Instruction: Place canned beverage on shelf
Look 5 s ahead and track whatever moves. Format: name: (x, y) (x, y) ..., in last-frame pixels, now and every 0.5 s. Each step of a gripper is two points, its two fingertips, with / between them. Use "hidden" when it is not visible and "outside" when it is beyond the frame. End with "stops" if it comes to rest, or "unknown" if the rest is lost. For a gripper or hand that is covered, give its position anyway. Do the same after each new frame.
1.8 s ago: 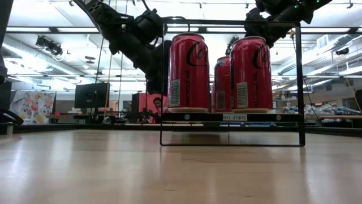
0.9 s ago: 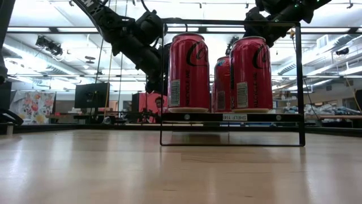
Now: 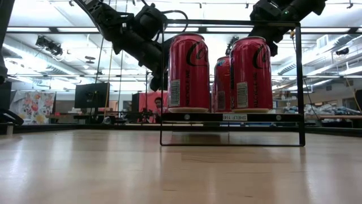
robot's left gripper: (188, 92)/(197, 81) (187, 94)/(197, 82) (184, 92)/(193, 81) (180, 85)/(189, 73) (180, 85)/(189, 73) (180, 85)/(189, 73) (179, 86)/(188, 74) (181, 97)/(192, 86) (183, 103)/(195, 94) (183, 103)/(195, 94) (189, 98)/(198, 89)
robot's right gripper: (242, 46)/(245, 60) (247, 43)/(247, 60) (248, 65)/(247, 78) (241, 85)/(242, 94) (232, 96)/(234, 104) (231, 100)/(235, 106) (234, 103)/(238, 108) (236, 93)/(240, 100) (239, 94)/(243, 102) (239, 94)/(244, 102) (239, 84)/(243, 93)

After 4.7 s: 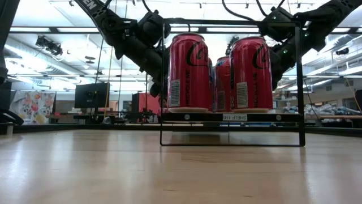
robot's left gripper: (187, 101)/(197, 90) (188, 98)/(197, 90) (190, 99)/(200, 91) (194, 98)/(204, 90) (196, 96)/(203, 91) (195, 97)/(202, 92) (190, 98)/(196, 93) (183, 108)/(190, 103) (178, 100)/(185, 93) (170, 81)/(174, 65) (170, 80)/(176, 63)
robot's right gripper: (239, 89)/(243, 98) (239, 83)/(243, 93) (238, 83)/(243, 93) (238, 82)/(242, 92) (238, 82)/(242, 92) (238, 82)/(242, 92) (238, 82)/(242, 92) (238, 82)/(242, 92) (233, 74)/(235, 83) (244, 72)/(242, 86) (257, 69)/(250, 84)

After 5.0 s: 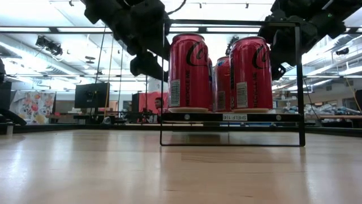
robot's left gripper: (170, 80)/(176, 63) (178, 87)/(187, 72) (179, 86)/(190, 70) (184, 81)/(195, 64) (186, 77)/(197, 62) (188, 80)/(198, 68) (191, 82)/(202, 71) (193, 80)/(203, 69) (193, 80)/(203, 69) (194, 79)/(202, 69) (190, 80)/(198, 70)
robot's right gripper: (257, 69)/(250, 84) (257, 70)/(251, 84) (258, 69)/(251, 84) (257, 69)/(251, 83) (254, 70)/(251, 84) (251, 65)/(248, 80) stops

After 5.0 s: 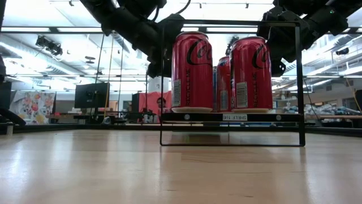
robot's left gripper: (190, 80)/(198, 70) (187, 80)/(194, 70) (183, 81)/(192, 68) (175, 71)/(182, 56) (174, 68)/(180, 52) (174, 68)/(181, 51) (174, 67)/(179, 45) (166, 69)/(166, 43) (171, 72)/(170, 45) (174, 78)/(176, 52) (176, 70)/(176, 40)
robot's right gripper: (250, 65)/(248, 80) (250, 64)/(248, 80) (250, 61)/(246, 77) (242, 63)/(239, 79) (233, 67)/(230, 80) (231, 74)/(229, 84) (235, 71)/(230, 84) (240, 64)/(235, 81) (253, 59)/(248, 77) stops

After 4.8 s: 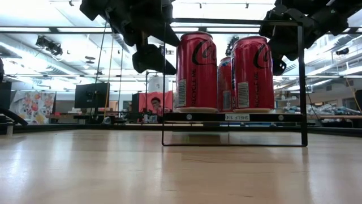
robot's left gripper: (174, 72)/(175, 44) (179, 67)/(181, 39) (179, 70)/(183, 45) (174, 64)/(178, 38) (161, 44)/(169, 22) (156, 37)/(160, 23) (146, 31)/(147, 22) (128, 24)/(128, 20) (123, 21)/(123, 20) (112, 58)/(112, 58) (107, 73)/(107, 73)
robot's right gripper: (254, 60)/(250, 78) (254, 60)/(249, 78) (254, 60)/(250, 78) (259, 59)/(255, 76) (260, 33)/(259, 52) outside/(275, 22) (292, 1)/(287, 29) (277, 29)/(275, 55) (275, 42)/(276, 67) stops

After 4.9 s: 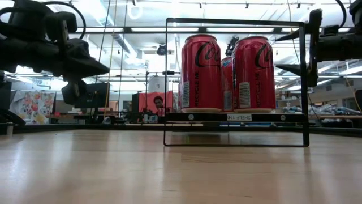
robot's left gripper: (108, 70)/(108, 70) (100, 79)/(100, 79) (90, 77)/(90, 77) (96, 64)/(96, 64) stops
robot's right gripper: (275, 42)/(276, 67) (275, 42)/(276, 67) (275, 42)/(276, 66) (275, 42)/(276, 66) (272, 57)/(277, 73) (270, 66)/(275, 80) stops

